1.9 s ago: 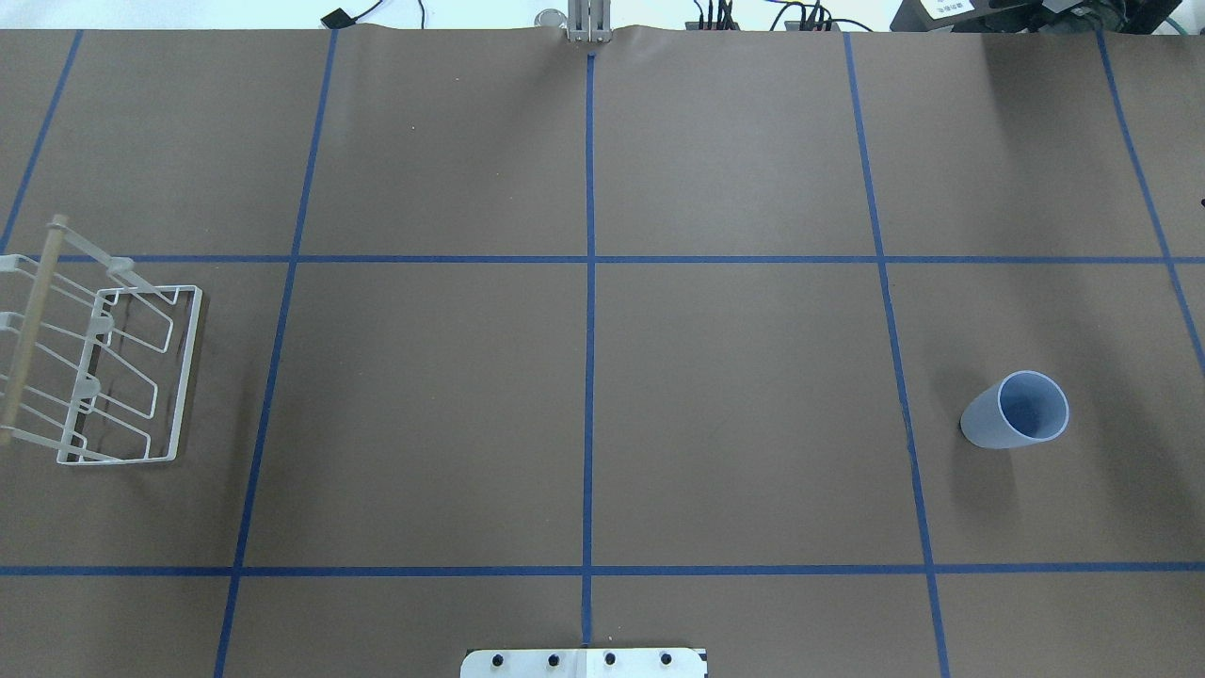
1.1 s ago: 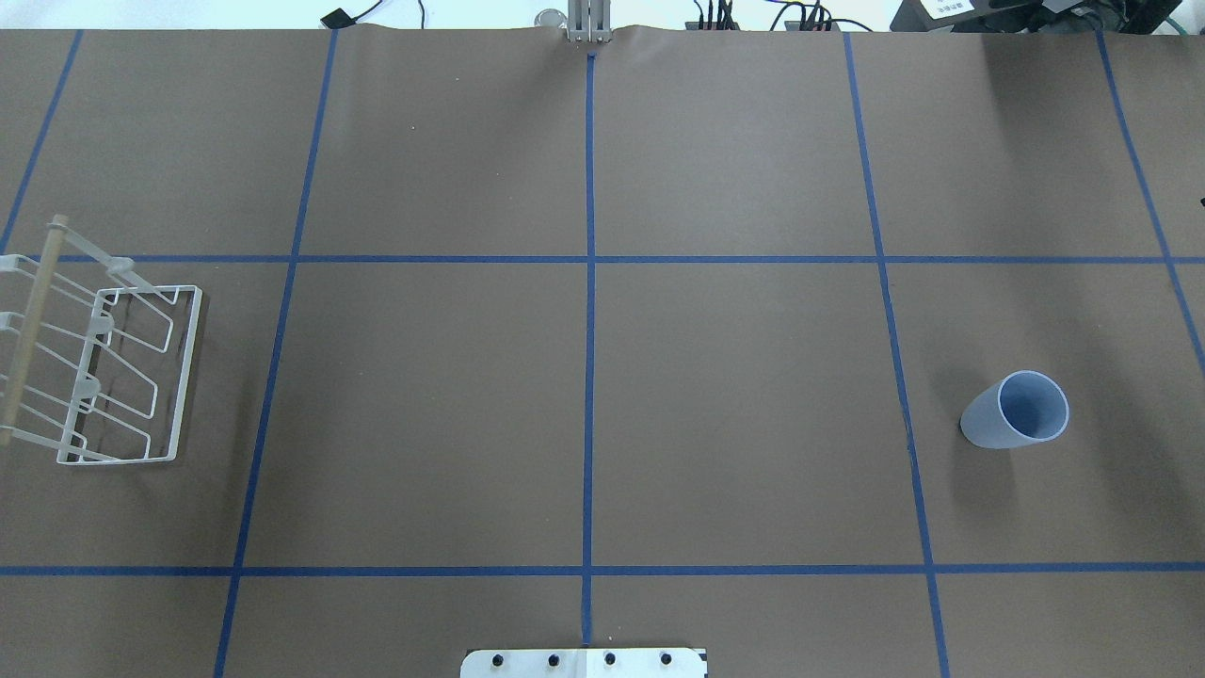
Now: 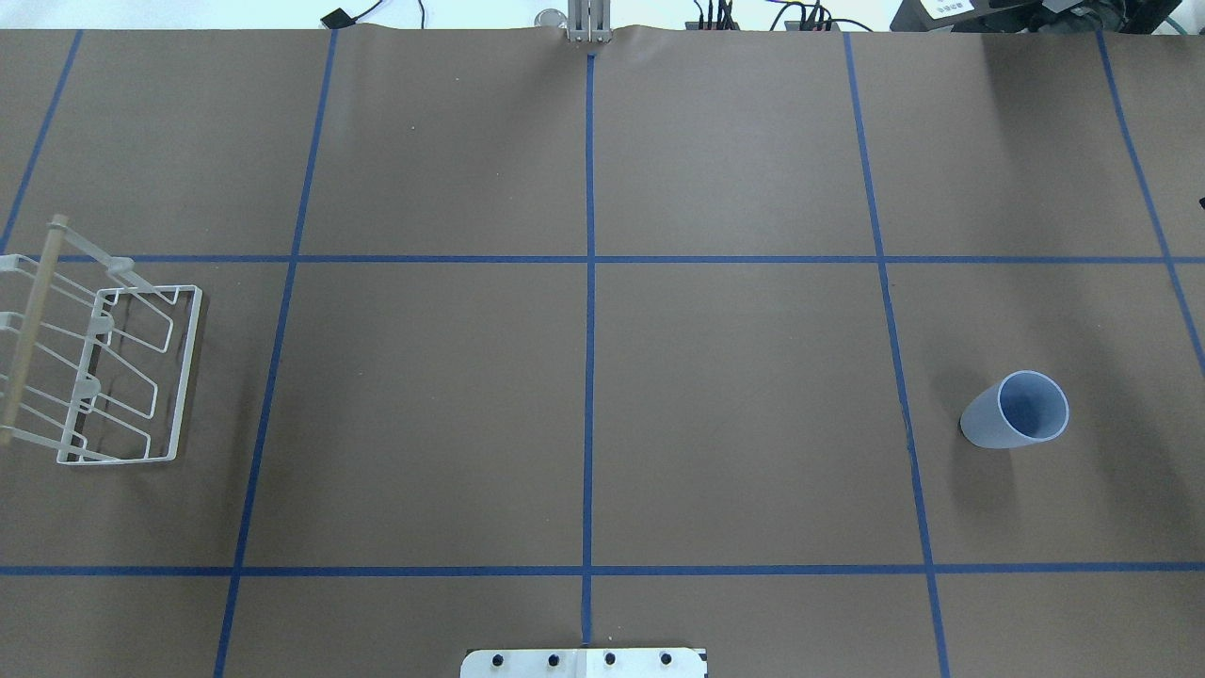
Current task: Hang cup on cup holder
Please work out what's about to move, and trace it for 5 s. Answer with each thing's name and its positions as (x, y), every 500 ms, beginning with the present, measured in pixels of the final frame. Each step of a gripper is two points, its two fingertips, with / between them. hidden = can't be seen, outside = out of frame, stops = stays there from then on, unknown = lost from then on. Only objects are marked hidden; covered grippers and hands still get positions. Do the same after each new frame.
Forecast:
light blue cup: (1015, 411) (1015, 411) (1015, 411) (1015, 411) (1015, 411) (1015, 411) (1015, 411) (1015, 411) (1016, 412) (1010, 406) (962, 360)
robot's right gripper: (1185, 218)/outside (1171, 225)/outside (1164, 232)/outside (1134, 278)/(1194, 258) (1114, 363)/(1173, 344) (1066, 402)/(1122, 383) (1042, 411)/(1099, 390) (1031, 418)/(1084, 397) (1027, 416)/(1059, 403) (1030, 401)/(1032, 400) (992, 362)/(995, 361)

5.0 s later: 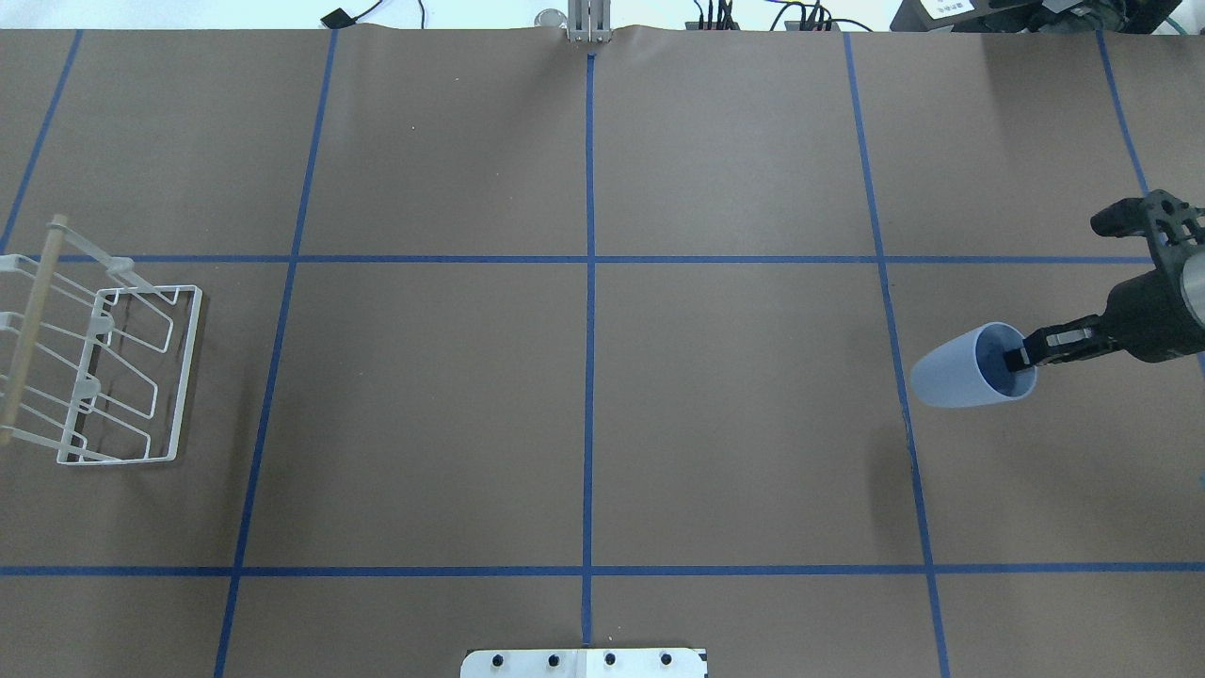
light blue cup: (973, 367) (856, 294) (733, 314) (666, 341) (632, 337) (612, 313) (601, 301) (591, 293) (576, 297) (565, 294) (558, 295)
robot's left gripper: outside outside outside/(47, 201) (116, 214)/(167, 187) (227, 208)/(275, 174) (338, 241)/(363, 184) (390, 257)/(403, 182) (431, 265)/(443, 181) (470, 295)/(470, 207) (477, 306)/(474, 216) (484, 313)/(476, 219)
robot's right gripper: (1000, 368)/(1003, 368) (897, 302)/(899, 303) (765, 324)/(768, 326) (695, 360)/(697, 361) (670, 358)/(672, 360) (651, 339)/(653, 341) (641, 309)/(642, 312) (639, 315)/(639, 319) (611, 326)/(612, 330) (606, 326)/(606, 330) (592, 330)/(592, 334)

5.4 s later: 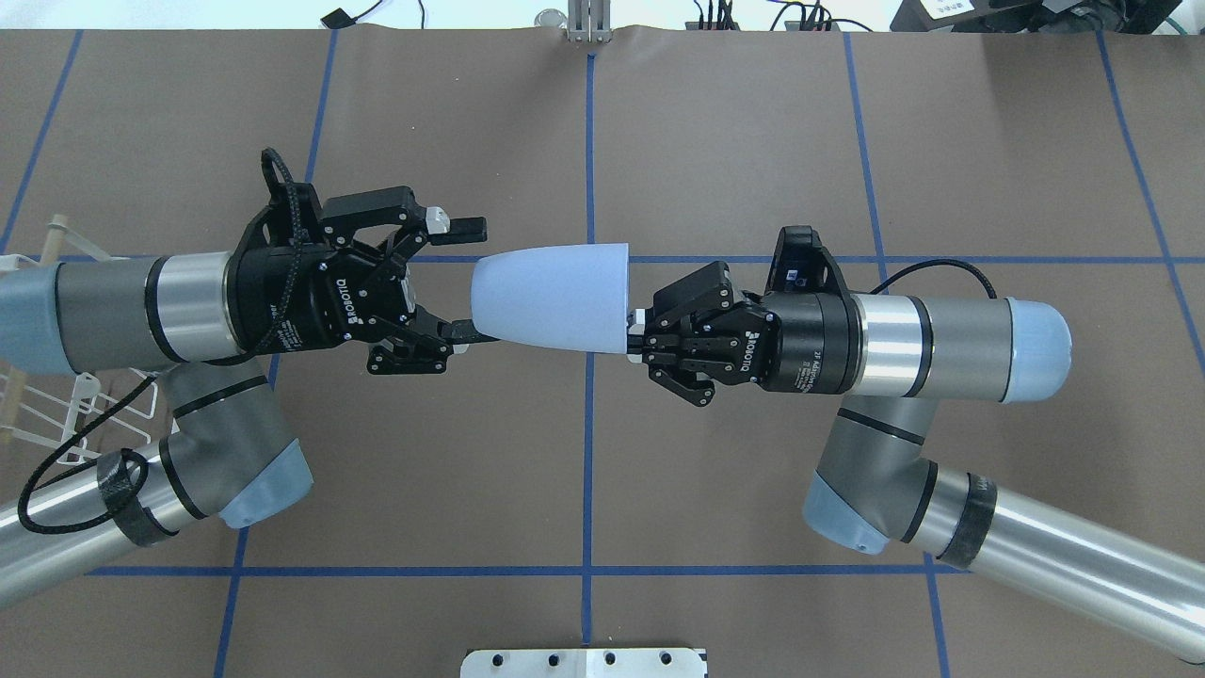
light blue cup: (552, 298) (548, 298) (545, 303) (542, 309) (542, 309) (528, 300) (415, 181) (270, 89) (125, 27) (73, 75) (31, 131)
robot's left gripper: (492, 322)/(481, 228) (500, 334)/(489, 239) (506, 346)/(496, 252) (508, 352)/(498, 258) (516, 343)/(509, 272) (504, 340)/(494, 266) (403, 224)/(381, 143) (188, 71)/outside (68, 35)/outside outside/(40, 52) outside
robot's right gripper: (591, 333)/(590, 337) (588, 333)/(588, 337) (584, 337)/(584, 341) (581, 343)/(581, 347) (584, 321)/(582, 354) (627, 289)/(618, 365) (721, 216)/(706, 288) (836, 160)/(837, 206) (935, 205)/(961, 208) (1007, 195)/(1050, 190) (1080, 170)/(1134, 153)

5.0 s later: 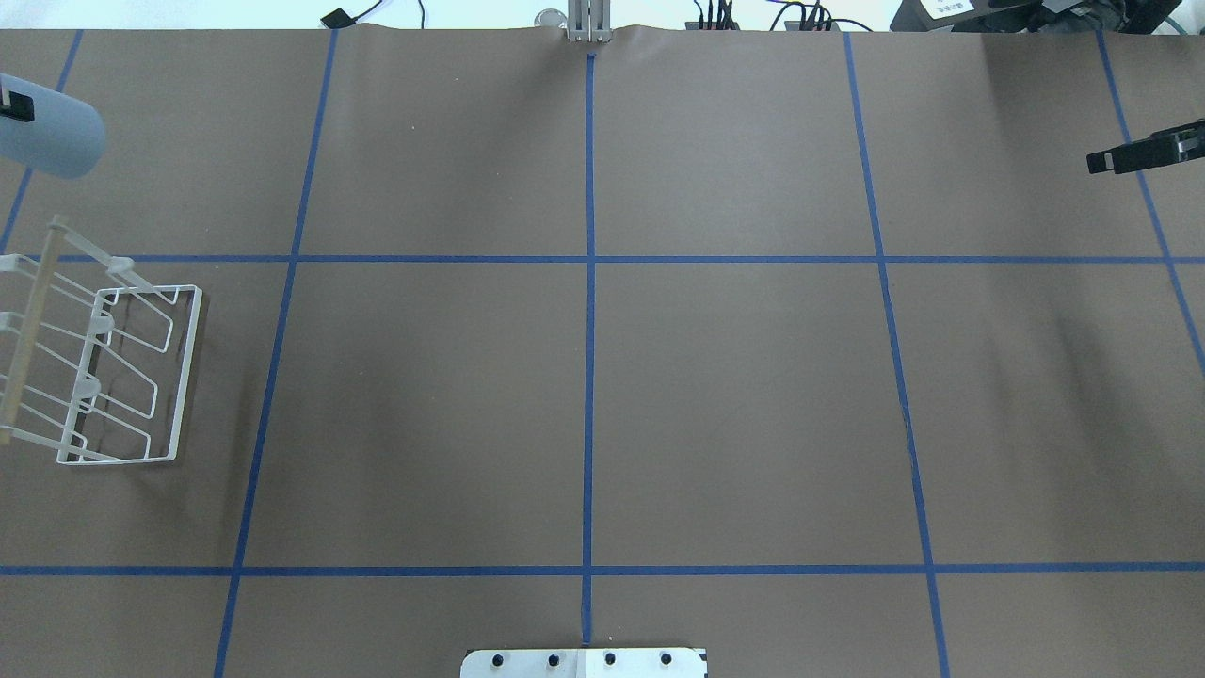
light blue cup: (34, 126) (17, 175) (60, 204) (91, 224) (101, 240) (111, 256) (126, 271) (142, 285) (153, 292) stops
robot's left gripper: outside outside outside/(43, 180) (9, 210)/(82, 211) (21, 226)/(92, 227) (33, 241)/(102, 242) (59, 256)/(125, 255) (48, 263)/(129, 261) (17, 228)/(107, 228) outside outside
robot's right gripper: (1073, 171)/(1126, 155) (1143, 177)/(1202, 153) (1167, 198)/outside (1165, 202)/outside (1164, 204)/outside (1163, 205)/outside (1161, 206)/outside (1157, 204)/outside (1143, 189)/(1202, 163) (1186, 206)/outside outside

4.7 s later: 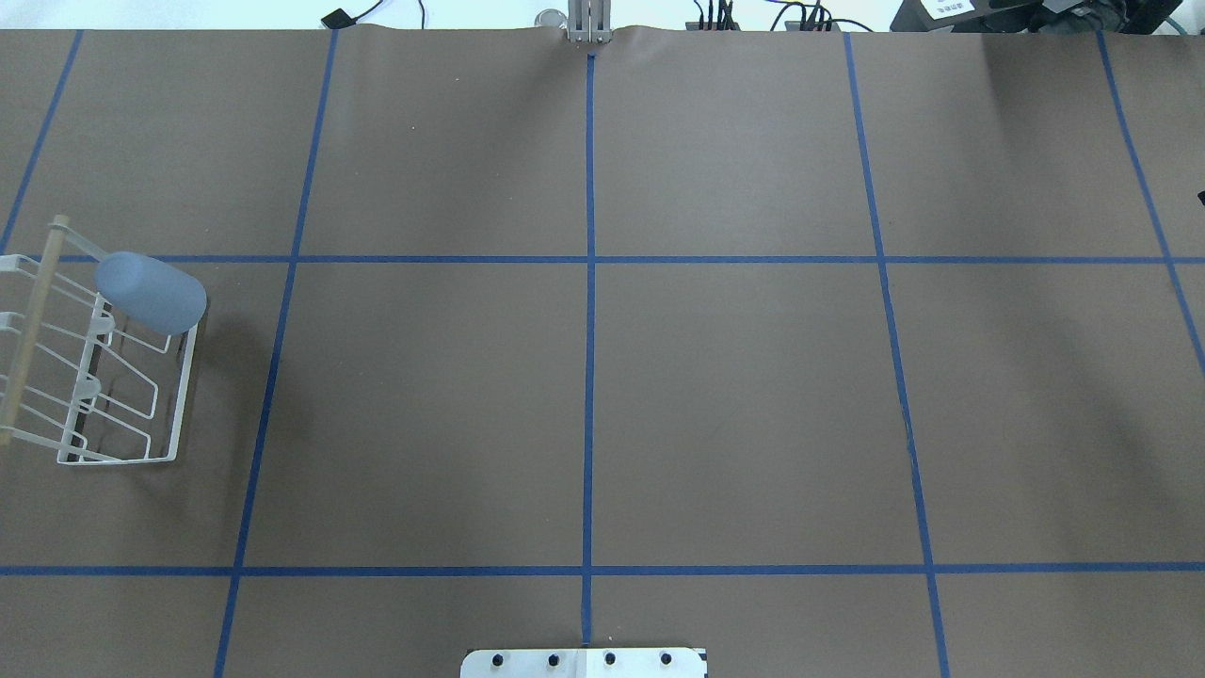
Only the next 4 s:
robot's right gripper: (1195, 215)/outside outside outside outside outside outside outside outside outside

